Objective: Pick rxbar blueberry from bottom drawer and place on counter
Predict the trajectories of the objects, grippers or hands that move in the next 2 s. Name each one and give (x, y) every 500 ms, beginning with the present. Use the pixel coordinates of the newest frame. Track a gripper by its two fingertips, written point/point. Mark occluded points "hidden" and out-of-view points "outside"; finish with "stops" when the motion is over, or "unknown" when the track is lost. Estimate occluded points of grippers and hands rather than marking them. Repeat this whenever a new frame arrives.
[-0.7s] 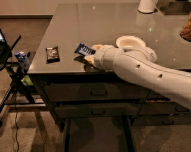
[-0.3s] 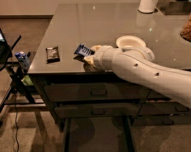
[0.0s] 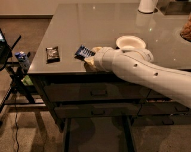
gripper: (84, 59)/(92, 50) (84, 60)/(92, 50) (84, 60)/(95, 48) (83, 62)/(99, 44) (82, 63)/(104, 41)

